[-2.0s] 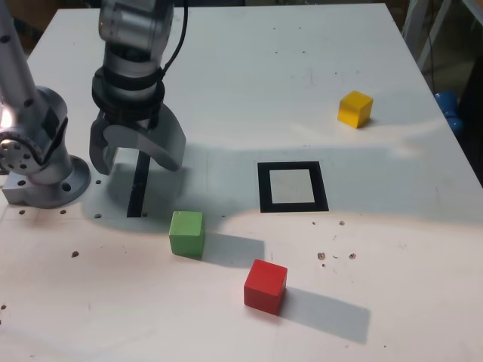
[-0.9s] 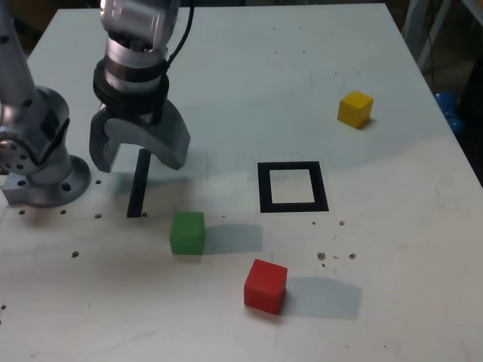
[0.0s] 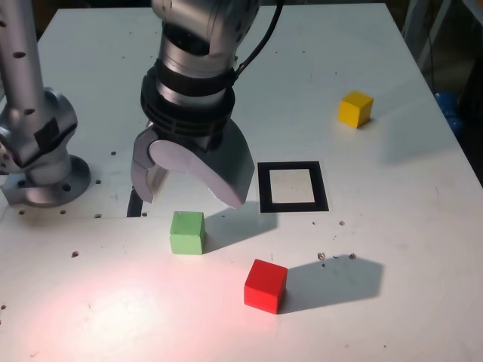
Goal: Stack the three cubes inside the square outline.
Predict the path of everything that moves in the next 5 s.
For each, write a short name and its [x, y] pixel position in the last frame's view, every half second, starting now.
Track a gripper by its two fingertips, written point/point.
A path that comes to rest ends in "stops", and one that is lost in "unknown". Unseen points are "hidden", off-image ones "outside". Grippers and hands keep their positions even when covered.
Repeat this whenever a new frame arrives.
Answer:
red cube: [266, 287] [266, 287] [266, 287] [264, 286] [259, 282] [264, 257] [276, 206] [288, 167] [293, 171] stops
gripper: [237, 211]/[162, 186] [280, 258]/[204, 230] [296, 301]/[228, 272] [260, 296]/[237, 285] [259, 296]/[237, 286] [272, 263]/[249, 254] [289, 195]/[267, 189] [292, 175]/[273, 171] [331, 185]/[271, 170] [337, 160]/[277, 147] [359, 121]/[299, 108]

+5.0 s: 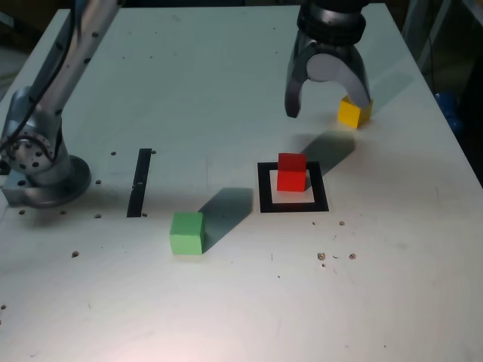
yellow cube: [355, 109] [355, 109] [355, 109] [351, 106] [346, 104] [327, 101] [295, 114] [287, 130] [290, 142] [291, 150] [291, 152]
gripper: [359, 121]/[299, 108] [369, 121]/[315, 98] [371, 127]/[332, 106] [353, 127]/[336, 116] [352, 127]/[335, 116] [331, 119]/[311, 110] [300, 131]/[280, 124] [292, 152]/[271, 145] [297, 162]/[276, 156] [335, 177]/[272, 157] [330, 168]/[265, 148]

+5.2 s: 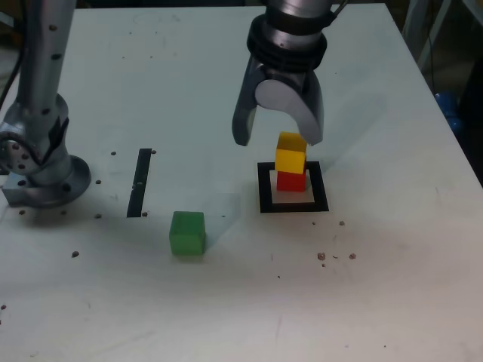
green cube: [187, 233] [187, 233] [187, 233] [186, 233] [182, 230] [180, 220] [207, 170] [256, 125] [284, 118] [293, 125] [296, 127]
gripper: [315, 151]/[248, 133] [238, 186]/[168, 166] [213, 242]/[145, 218] [209, 262]/[157, 243] [192, 249]/[161, 238] [192, 245]/[165, 236] [216, 193]/[187, 183] [272, 134]/[244, 125] [297, 135]/[270, 125] [330, 150]/[274, 129] [336, 151]/[270, 126]

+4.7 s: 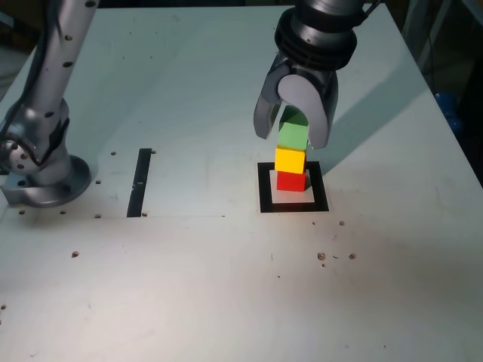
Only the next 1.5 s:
gripper: [338, 152]/[272, 127] [318, 135]/[250, 112] [235, 129]/[165, 112] [182, 167]/[117, 152]

